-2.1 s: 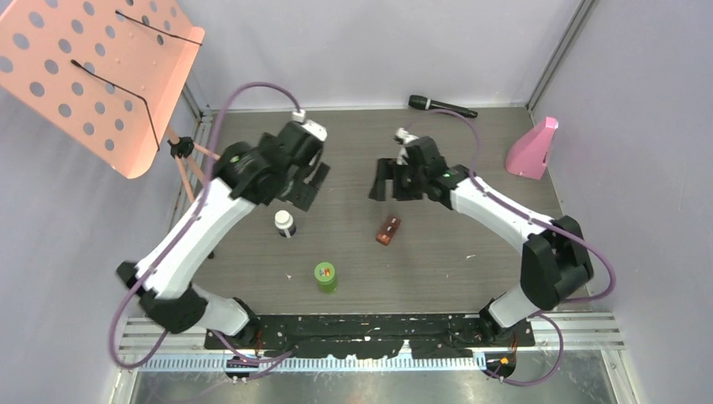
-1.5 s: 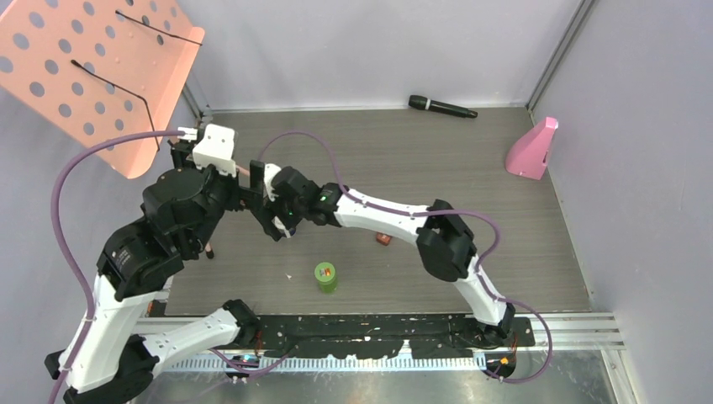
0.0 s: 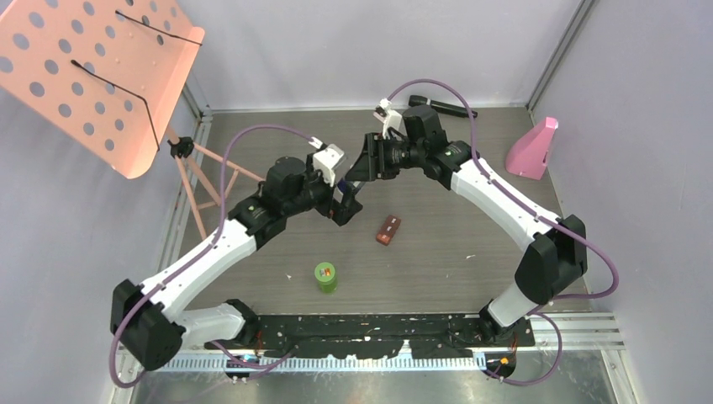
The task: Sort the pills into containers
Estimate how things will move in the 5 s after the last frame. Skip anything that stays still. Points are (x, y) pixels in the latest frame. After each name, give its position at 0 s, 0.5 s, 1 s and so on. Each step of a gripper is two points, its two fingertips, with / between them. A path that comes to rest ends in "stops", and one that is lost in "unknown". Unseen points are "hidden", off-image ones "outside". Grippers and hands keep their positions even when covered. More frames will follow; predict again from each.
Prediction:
robot's left gripper: (336, 184)/(361, 205) (348, 179)/(360, 195) (347, 178)/(358, 193) (348, 181)/(357, 198) (350, 182)/(359, 199) (353, 193)/(359, 210) (351, 187)/(358, 205) (342, 177)/(352, 194) (341, 177)/(350, 194) (341, 178)/(350, 195) (347, 194)/(352, 213)
robot's right gripper: (348, 177)/(360, 176) (345, 177)/(356, 180) (349, 169)/(369, 175) (360, 167)/(374, 173) (360, 174)/(368, 179) (362, 188)/(365, 184) (360, 177)/(374, 169) (358, 162)/(371, 172) (349, 164)/(360, 172) (349, 168)/(356, 170) (354, 190)/(357, 172)

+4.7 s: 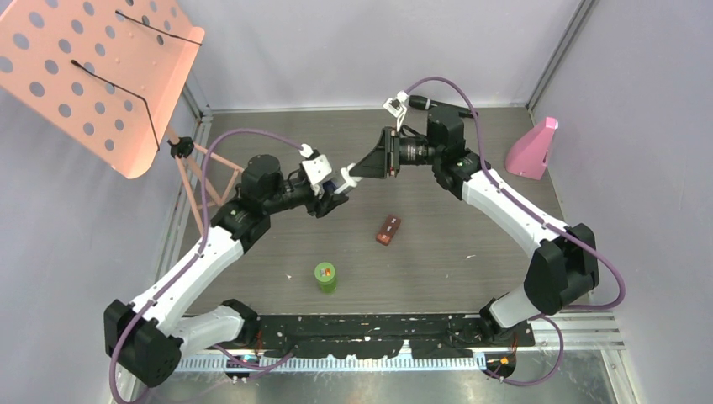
white pill bottle with blue label: (343, 184) (352, 197) (345, 180) (341, 176) (343, 186) (349, 191) (350, 186) (346, 182) stops
white bottle cap: (352, 175) (362, 191) (354, 171) (350, 167) (352, 178) (358, 185) (359, 181) (355, 175) (356, 172) stops
robot's left gripper: (341, 180)/(349, 198) (348, 192)/(354, 212) (337, 173)/(348, 190) (334, 171)/(346, 186) (341, 185)/(349, 203) (351, 197)/(354, 216) (343, 179)/(351, 197) (341, 177)/(350, 194) (347, 186)/(353, 204) (343, 178)/(352, 195) (341, 176)/(351, 191)
robot's right gripper: (350, 173)/(353, 170) (353, 178)/(365, 162) (351, 159)/(365, 169) (347, 161)/(354, 167) (353, 178)/(356, 173) (357, 178)/(362, 161) (351, 163)/(365, 168) (350, 164)/(356, 166) (350, 178)/(356, 165) (356, 160)/(372, 170) (348, 162)/(356, 168)

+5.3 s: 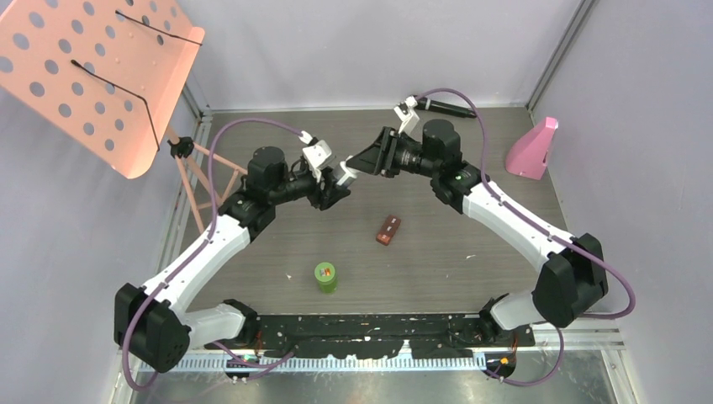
white pill bottle with blue label: (342, 177) (344, 186) (352, 197) (346, 184) (345, 189) (345, 193) (346, 188) (344, 176) (347, 186) stops
white bottle cap: (350, 167) (354, 180) (364, 194) (356, 178) (356, 182) (356, 187) (356, 183) (355, 170) (358, 164) hidden (439, 211)
robot's left gripper: (341, 176)/(351, 191) (345, 185)/(350, 204) (349, 194)/(351, 214) (340, 180)/(347, 198) (340, 174)/(348, 192) (347, 192)/(350, 211) (344, 184)/(350, 203) (339, 173)/(348, 190) (345, 179)/(352, 198) (348, 191)/(353, 210) (343, 191)/(351, 207)
robot's right gripper: (348, 163)/(355, 164) (359, 179)/(356, 172) (361, 157)/(367, 141) (350, 167)/(366, 172) (348, 163)/(354, 165) (356, 190)/(356, 178) (350, 174)/(366, 166) (347, 160)/(353, 165) (351, 172)/(352, 164) (368, 148)/(373, 140) (430, 205)/(442, 207)

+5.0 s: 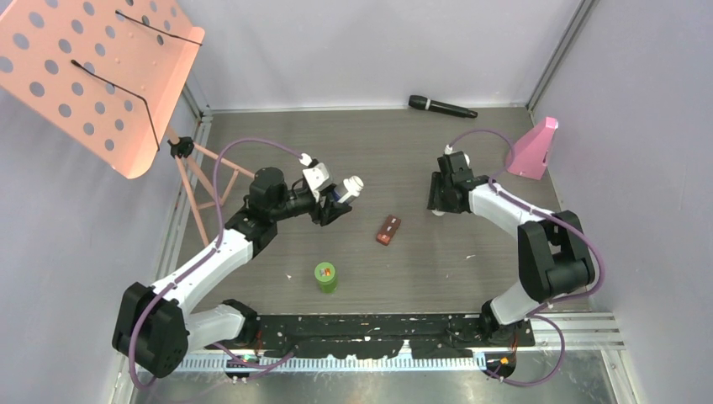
white pill bottle with blue label: (346, 191) (347, 188) (348, 188) (348, 190) (349, 191) (352, 199) (352, 209) stops
robot's left gripper: (343, 191)/(351, 207) (344, 188)/(352, 204) (344, 188)/(353, 204) (343, 190)/(352, 205) (340, 185)/(352, 204) (294, 178)/(326, 192) (277, 186)/(311, 193) (276, 184)/(310, 189) (296, 196)/(324, 202) (307, 204)/(332, 209) (330, 214)/(349, 215)
robot's right gripper: (430, 206)/(443, 208) (424, 204)/(449, 207) (360, 172)/(376, 166) (337, 188)/(355, 184) (339, 190)/(350, 189) (350, 205)/(366, 200) (345, 212)/(367, 201) (351, 201)/(380, 191) (380, 212)/(408, 217) (380, 219)/(405, 227) (383, 219)/(404, 226)

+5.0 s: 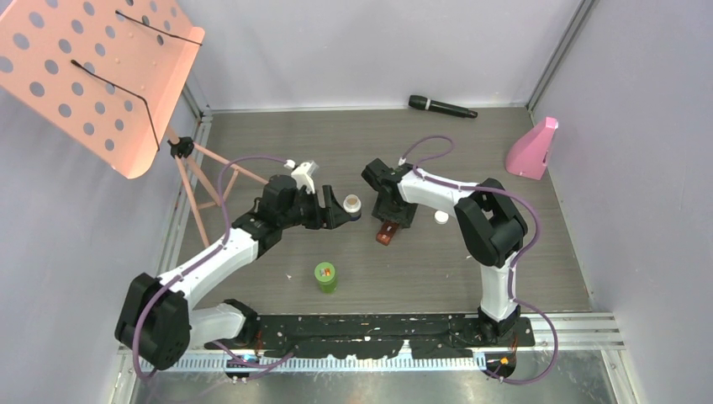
brown pill box: (388, 230) (389, 229) (393, 223) (392, 215) (391, 211) (392, 208) (389, 205) (386, 202) (381, 194) (372, 172) (370, 167)
robot's left gripper: (331, 215)/(350, 216) (341, 222)/(358, 220) (363, 221)/(379, 218) (384, 220)/(397, 217) (389, 217)/(394, 216) (388, 217)/(393, 215) (388, 217)/(392, 216) (383, 209)/(387, 207) (381, 203)/(384, 200) (370, 182)/(374, 180) (367, 177)/(370, 175)
robot's right gripper: (384, 219)/(403, 226) (387, 218)/(401, 222) (392, 212)/(406, 217) (386, 202)/(401, 207) (385, 195)/(400, 201) (379, 191)/(404, 202) (385, 195)/(397, 202) (379, 185)/(390, 192) (378, 179)/(387, 185) (386, 169)/(398, 176) (384, 165)/(397, 171)

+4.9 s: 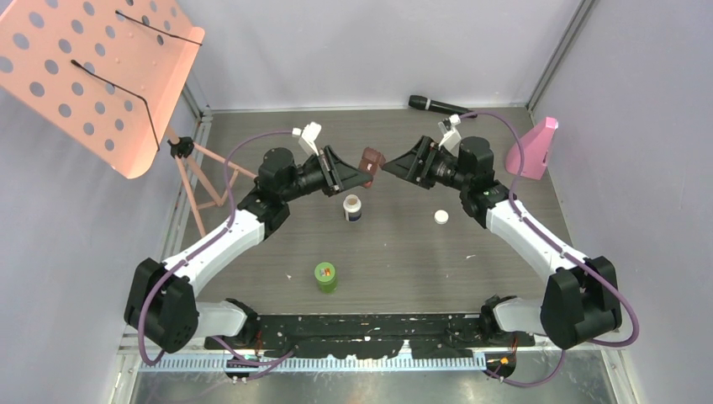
brown pill box: (370, 167) (368, 165) (365, 163) (369, 169) (370, 183) (377, 203) (378, 220) (377, 236) stops
robot's left gripper: (367, 178)/(371, 176) (365, 175)/(368, 173) (364, 173)/(367, 170) (361, 176)/(368, 170) (362, 181)/(370, 175) (363, 199)/(373, 194) (354, 200)/(366, 197) (344, 203)/(358, 202) (339, 204)/(354, 203) (319, 198)/(337, 199) (305, 205)/(325, 207)
robot's right gripper: (385, 166)/(397, 173) (384, 155)/(387, 157) (383, 152)/(383, 153) (383, 160)/(383, 161) (386, 173)/(386, 174) (388, 189)/(389, 189) (387, 207)/(387, 208) (385, 223)/(385, 224) (384, 220)/(400, 226) (366, 200)/(390, 195) (345, 216)/(366, 204)

